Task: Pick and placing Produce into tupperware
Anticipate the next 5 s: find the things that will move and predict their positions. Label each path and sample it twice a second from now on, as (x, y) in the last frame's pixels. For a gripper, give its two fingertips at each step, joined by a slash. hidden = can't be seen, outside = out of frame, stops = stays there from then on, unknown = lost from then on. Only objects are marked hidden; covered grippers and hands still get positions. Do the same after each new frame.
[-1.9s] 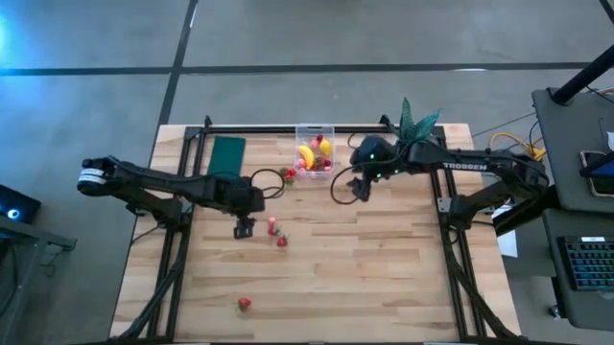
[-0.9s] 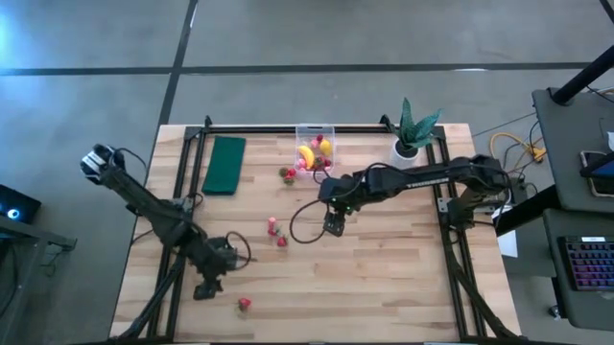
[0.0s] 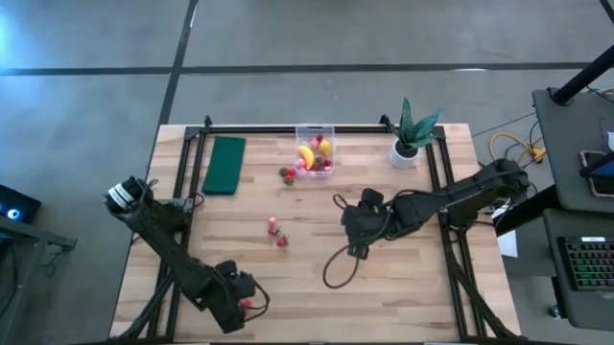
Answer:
red strawberry: (244, 305) (244, 305) (244, 305) (243, 303) (243, 301) (243, 299) (249, 296) (255, 293) (260, 292) stops
robot's left gripper: (241, 294)/(243, 310) (245, 293)/(248, 309) (245, 297)/(248, 312) (242, 295)/(246, 310) (240, 291)/(244, 306) (241, 288)/(244, 303) (244, 287)/(246, 296) (250, 284)/(253, 292) (259, 284)/(262, 297) (266, 286)/(268, 301) (266, 287)/(268, 302)
robot's right gripper: (347, 231)/(351, 215) (349, 235)/(353, 219) (348, 234)/(354, 219) (349, 232)/(354, 217) (353, 232)/(358, 217) (354, 232)/(359, 217) (357, 232)/(362, 217) (357, 232)/(362, 218) (358, 234)/(364, 219) stops

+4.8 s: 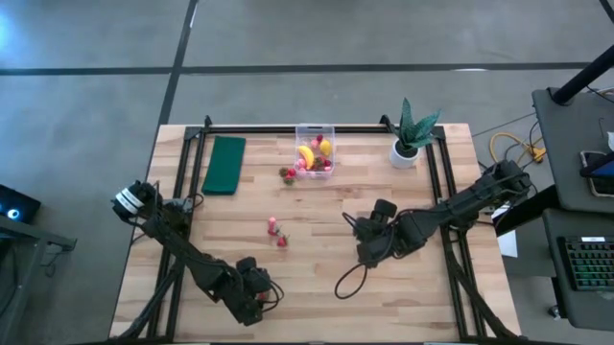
robot's right gripper: (360, 237)/(365, 222) (362, 232)/(366, 217) (367, 247)/(368, 231) (370, 243)/(367, 229) (373, 222)/(370, 209) (380, 225)/(379, 213) (384, 225)/(382, 214) (389, 220)/(388, 209) stops

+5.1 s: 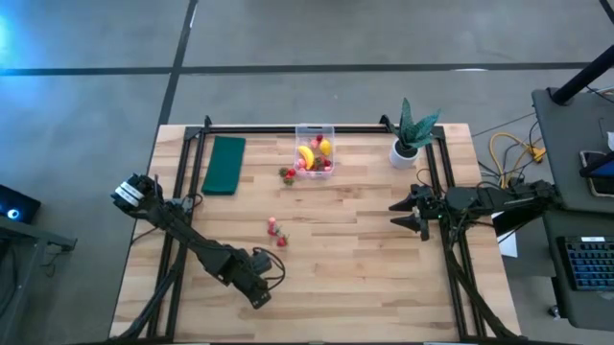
red strawberry: hidden hidden (236, 298) hidden hidden hidden hidden hidden hidden (299, 161) (306, 164)
robot's left gripper: (259, 278)/(266, 291) (260, 276)/(265, 285) (258, 280)/(259, 289) (230, 293)/(236, 300) (236, 295)/(233, 308) (235, 289)/(232, 308) (234, 289)/(232, 305) (232, 291)/(231, 301) (255, 258)/(257, 267) (298, 160)/(302, 167) (311, 142)/(313, 151)

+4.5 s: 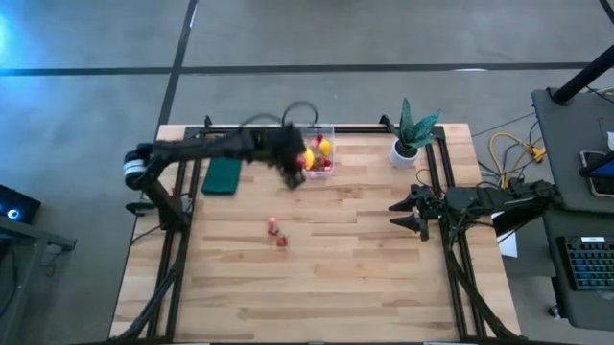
red strawberry: (299, 161) (306, 164) (312, 166) stops
pink strawberry: (272, 222) (272, 222) (272, 222) (272, 222) (272, 222) hidden hidden hidden (316, 143) (316, 152) (316, 152)
robot's left gripper: (298, 160)/(302, 167) (311, 142)/(313, 151) (291, 161)/(291, 174) (277, 211)/(274, 226) (273, 213)/(267, 226) (277, 215)/(270, 228) (276, 218)/(273, 224) (300, 173)/(298, 179) (315, 139)/(315, 145) (298, 139)/(301, 154) (284, 174)/(289, 191)

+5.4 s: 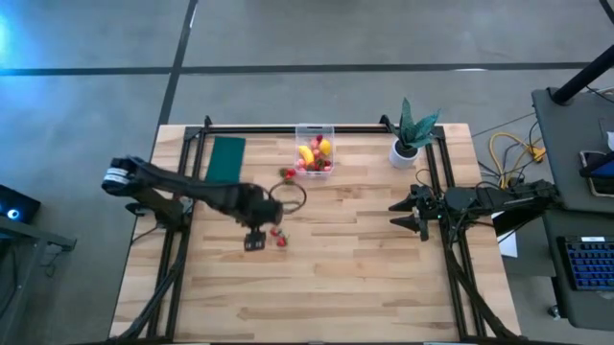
red strawberry: (276, 231) hidden hidden hidden hidden hidden hidden (307, 165) (312, 145) stops
robot's left gripper: (263, 215)/(264, 232) (273, 227)/(273, 239) (276, 227)/(276, 239) (278, 227)/(280, 238) (277, 225)/(279, 236) (282, 225)/(284, 232) (291, 214)/(292, 221) (306, 157)/(309, 164) (307, 144)/(313, 153) (295, 180)/(296, 196) (287, 230)/(287, 247)

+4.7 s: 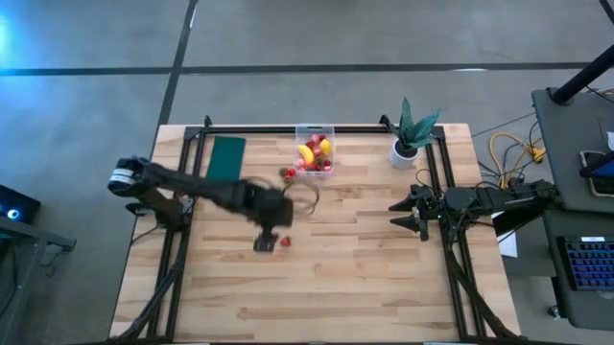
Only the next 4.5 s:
red strawberry: (285, 241) (285, 241) hidden hidden hidden hidden hidden (313, 142) stops
robot's left gripper: (283, 217)/(280, 234) (287, 231)/(288, 247) (286, 227)/(288, 243) (287, 230)/(289, 245) (287, 231)/(289, 246) (289, 233)/(290, 242) (311, 179)/(312, 187) (302, 134)/(308, 144) (283, 161)/(288, 176) (282, 165)/(283, 181)

